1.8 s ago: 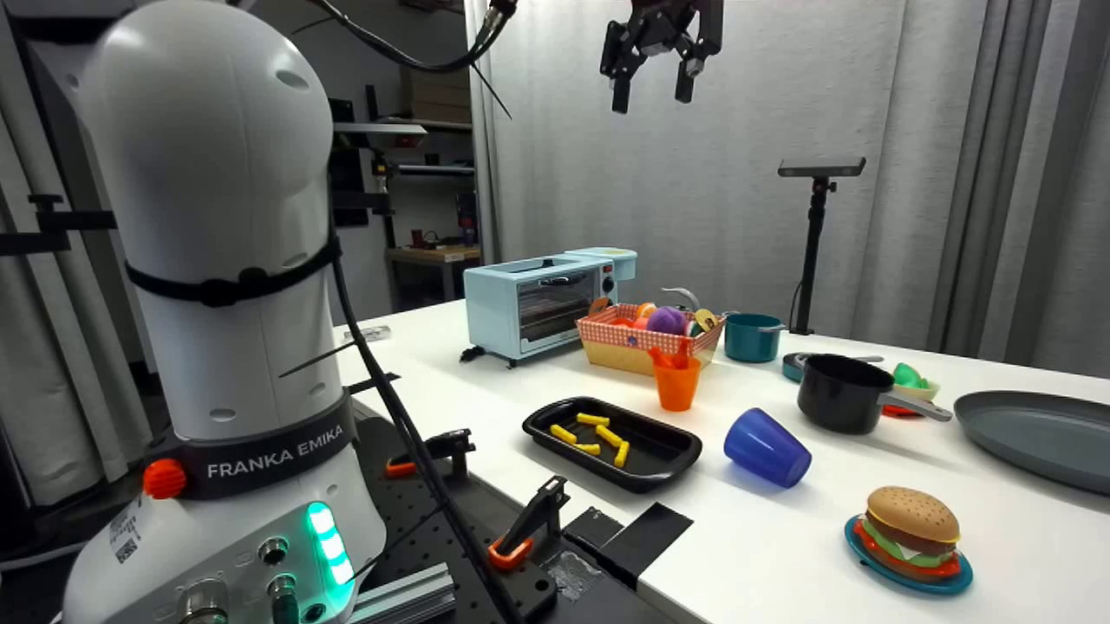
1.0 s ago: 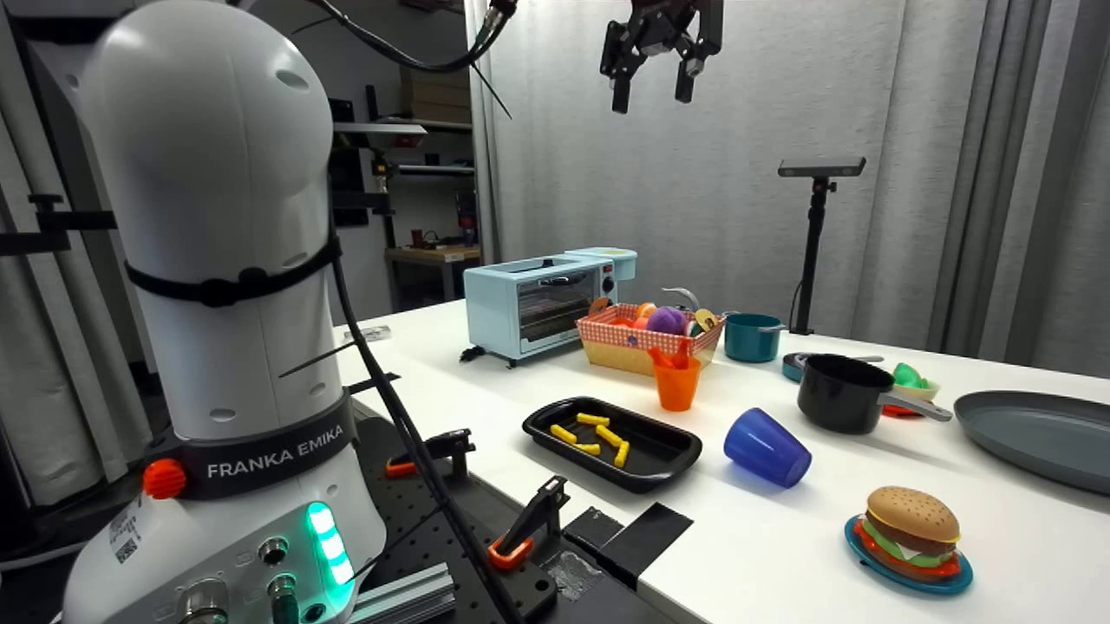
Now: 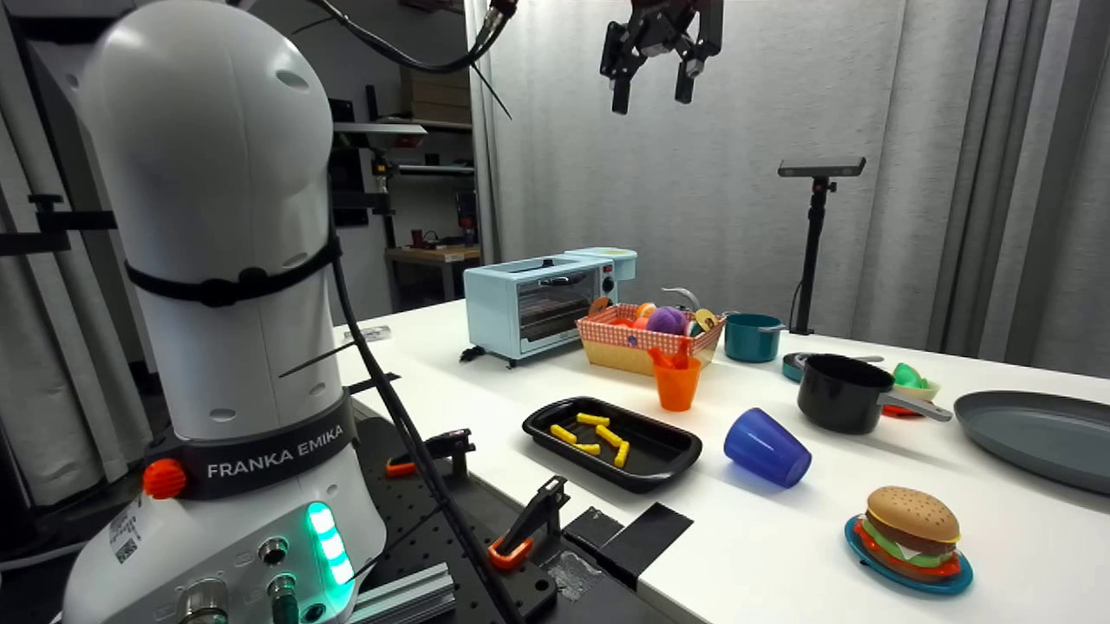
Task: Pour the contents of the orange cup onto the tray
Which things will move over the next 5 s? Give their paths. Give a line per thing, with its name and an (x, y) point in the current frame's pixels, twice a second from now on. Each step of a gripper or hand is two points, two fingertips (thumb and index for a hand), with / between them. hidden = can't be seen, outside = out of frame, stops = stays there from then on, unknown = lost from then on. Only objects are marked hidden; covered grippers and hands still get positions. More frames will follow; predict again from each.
white VR controller: hidden hidden hidden hidden hidden (8, 288) (15, 315) (24, 333) (32, 348) (38, 364) (42, 380)
human hand: outside outside outside outside outside (5, 283)/(62, 276) (9, 310)/(77, 302) (16, 329)/(90, 319) (22, 346)/(103, 333) (27, 363)/(108, 350) (30, 380)/(112, 368)
gripper: (684, 100)/(625, 112) (676, 117)/(618, 128) (672, 155)/(618, 162) (680, 185)/(627, 191) (680, 189)/(626, 194) (682, 217)/(629, 219) (700, 242)/(648, 242) (714, 266)/(663, 264) (720, 278)/(669, 275) (727, 294)/(676, 290) (729, 311)/(678, 305)

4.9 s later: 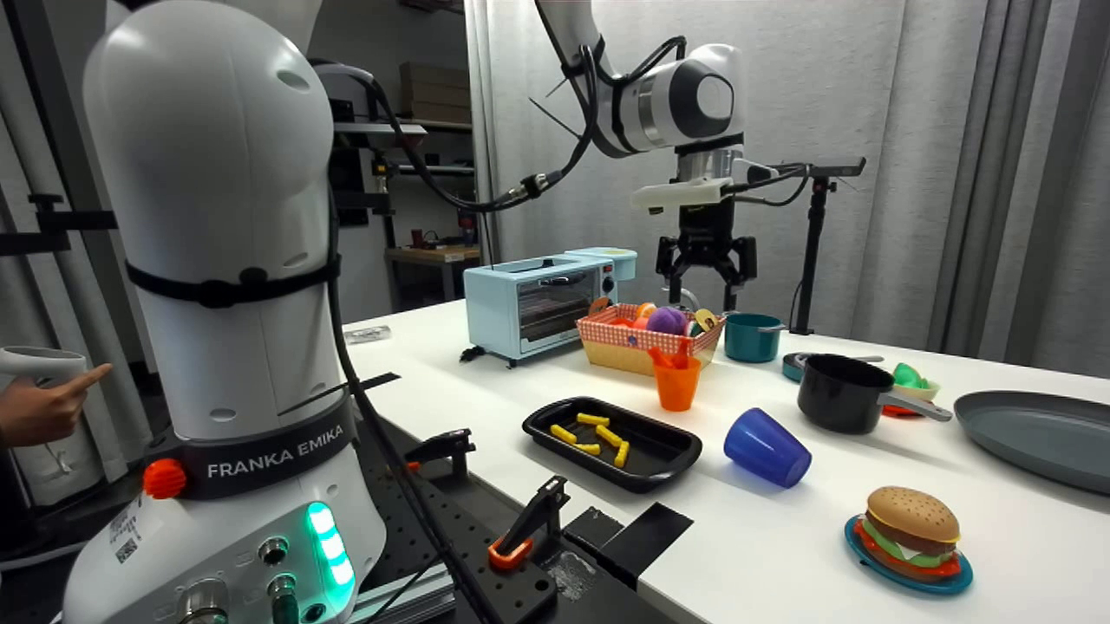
orange cup: (676, 383) (676, 383) (676, 383) (676, 383) (676, 383) (676, 383) (684, 384) (691, 385) (699, 387) (719, 375) (725, 356)
small orange-red toy bottle: (669, 376) (669, 376) (669, 376) (669, 376) (669, 376) (669, 376) (677, 378) (684, 380) (692, 381) (711, 371) (714, 351)
red toy ketchup bottle: (680, 373) (680, 373) (680, 373) (680, 373) (680, 373) (680, 373) (687, 374) (695, 376) (702, 378) (721, 366) (726, 347)
white VR controller: (42, 378) (47, 392) (54, 406) (59, 417) (61, 426) (64, 436) (60, 435) (55, 433) (50, 432) (10, 384) hidden
human hand: (30, 378)/(111, 366) (36, 393)/(117, 380) (44, 406)/(122, 392) (48, 417)/(126, 402) (51, 427)/(128, 411) (54, 438)/(130, 421) (49, 437)/(122, 423) (43, 436)/(113, 425) (38, 435)/(104, 426) (6, 390)/(32, 393) outside
gripper: (729, 309)/(678, 303) (734, 325)/(683, 318) (735, 339)/(685, 331) (737, 353)/(687, 343) (739, 360)/(689, 350) (742, 373)/(693, 362) (737, 386)/(688, 374) (725, 390)/(699, 383) (721, 382)/(718, 381) (739, 377)/(737, 376) (755, 349)/(753, 349)

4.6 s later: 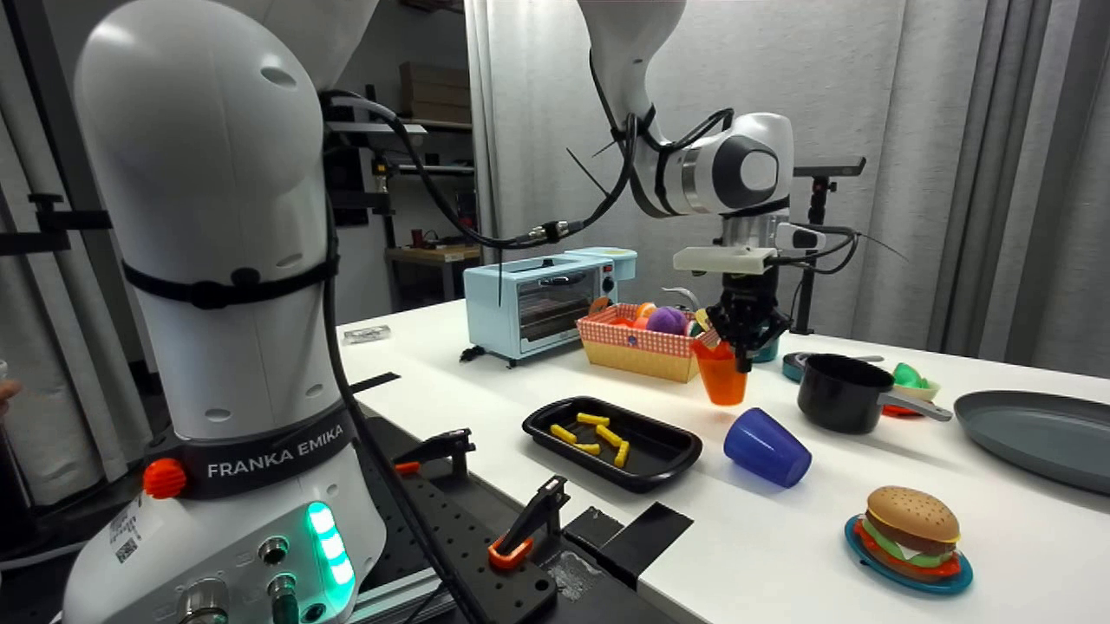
orange cup: (723, 373) (725, 352) (723, 334) (696, 327) (671, 327) (677, 330) (703, 324) (721, 313) (715, 301) (709, 290) (715, 271)
small orange-red toy bottle: (715, 369) (714, 346) (709, 325) (682, 317) (656, 317) (662, 321) (685, 319) (700, 313) (692, 306) (686, 298) (691, 280)
red toy ketchup bottle: (725, 364) (727, 343) (725, 323) (697, 317) (672, 317) (678, 320) (701, 314) (715, 304) (707, 294) (700, 287) (703, 271)
gripper: (744, 372)/(742, 372) (756, 344)/(753, 343) (749, 324)/(746, 323) (719, 317)/(716, 316) (691, 314)/(689, 314) (690, 317)/(688, 317) (726, 300)/(724, 301) (740, 285)/(737, 287) (733, 270)/(731, 272) (708, 259)/(706, 262) (714, 238)/(713, 241)

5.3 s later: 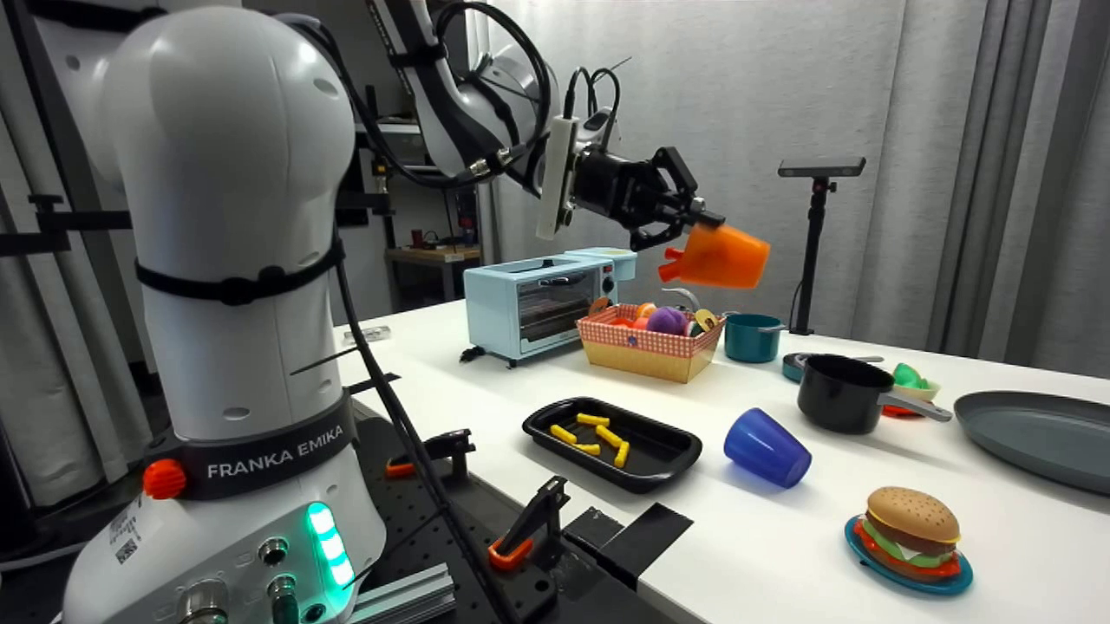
orange cup: (723, 257) (739, 226) (744, 205) (745, 193) (746, 196) (745, 199) (742, 206) (721, 246) (687, 301) (696, 280) (695, 253)
small orange-red toy bottle: (699, 265) (713, 240) (715, 223) (680, 273) (591, 415) (580, 428) (588, 423) stops
red toy ketchup bottle: (709, 258) (721, 232) (726, 216) (712, 220) (683, 350) (652, 436) (611, 449) stops
gripper: (720, 221)/(719, 225) (729, 191)/(729, 194) (732, 170)/(731, 173) (729, 159)/(729, 163) (729, 163)/(729, 167) (728, 164)/(728, 168) (727, 168)/(727, 171) (711, 212)/(710, 216) (684, 269)/(683, 272) (697, 260)/(695, 263) (725, 210)/(723, 211)

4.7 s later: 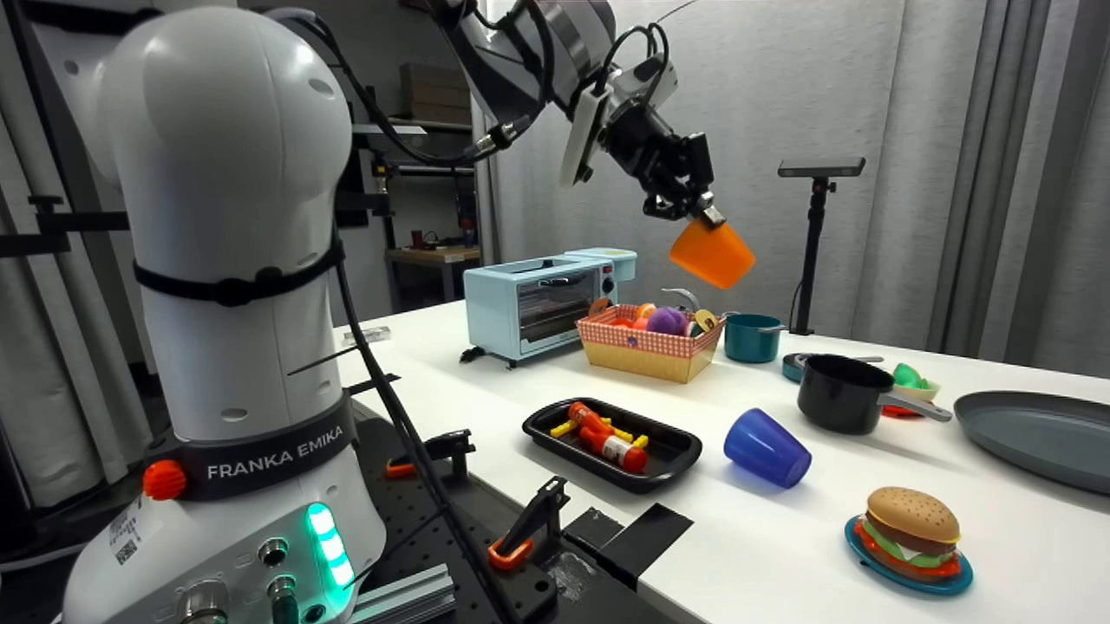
orange cup: (711, 253) (682, 252) (660, 258) (656, 277) (661, 297) (663, 315) (658, 333) (657, 350) (662, 367) (667, 378) (673, 381)
white VR controller: hidden hidden hidden (4, 316) (10, 337) (13, 359) (16, 376) (19, 396) (22, 412) stops
human hand: outside outside outside (0, 317)/(34, 314) (2, 340)/(51, 332) (5, 362)/(59, 354) (6, 382)/(64, 372) (9, 403)/(70, 393) (11, 418)/(75, 407) stops
gripper: (720, 222)/(719, 224) (706, 219)/(704, 220) (673, 238)/(671, 238) (672, 262)/(670, 263) (679, 285)/(677, 285) (681, 304)/(679, 304) (673, 329)/(671, 328) (674, 343)/(672, 342) (681, 363)/(678, 363) (686, 374)/(684, 374) (692, 376)/(690, 375)

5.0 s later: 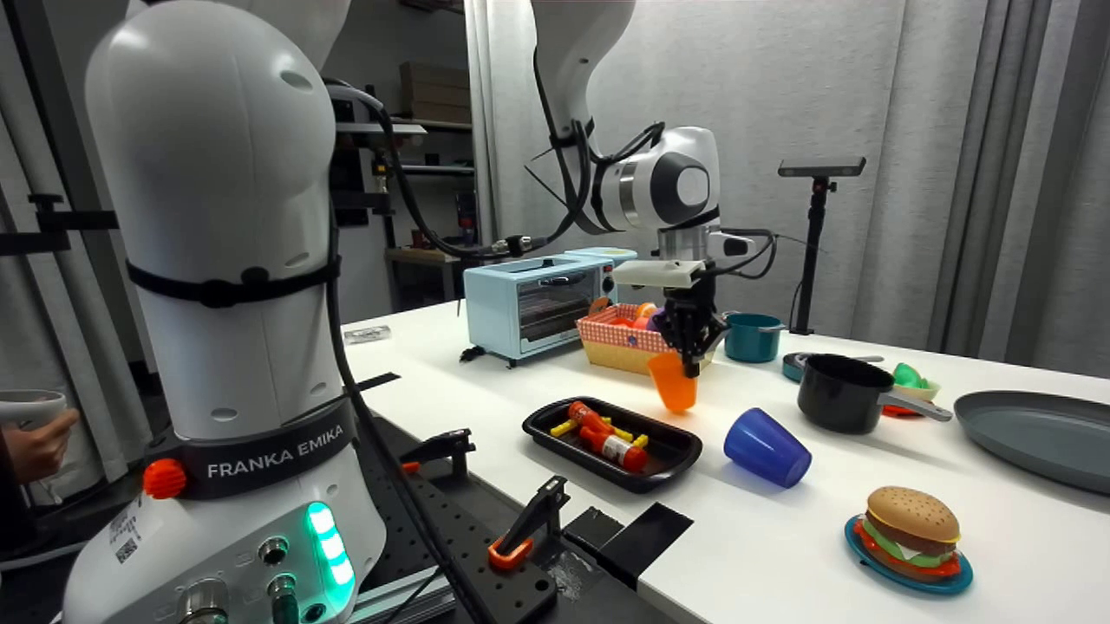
white VR controller: (24, 418) (28, 421) (29, 421) (28, 410) (10, 371) hidden hidden hidden hidden hidden hidden
human hand: (14, 423)/(78, 413) (16, 426)/(94, 409) (17, 426)/(101, 408) (16, 415)/(101, 396) (3, 373)/(67, 357) (0, 319)/(19, 312) outside outside outside outside outside
gripper: (692, 376)/(690, 375) (693, 378)/(690, 378) (706, 382)/(679, 375) (719, 376)/(674, 364) (728, 363)/(682, 353) (730, 331)/(684, 323) (707, 294)/(662, 289) (674, 271)/(632, 268) (653, 261)/(613, 259) (640, 263)/(600, 261) (634, 264)/(595, 262)

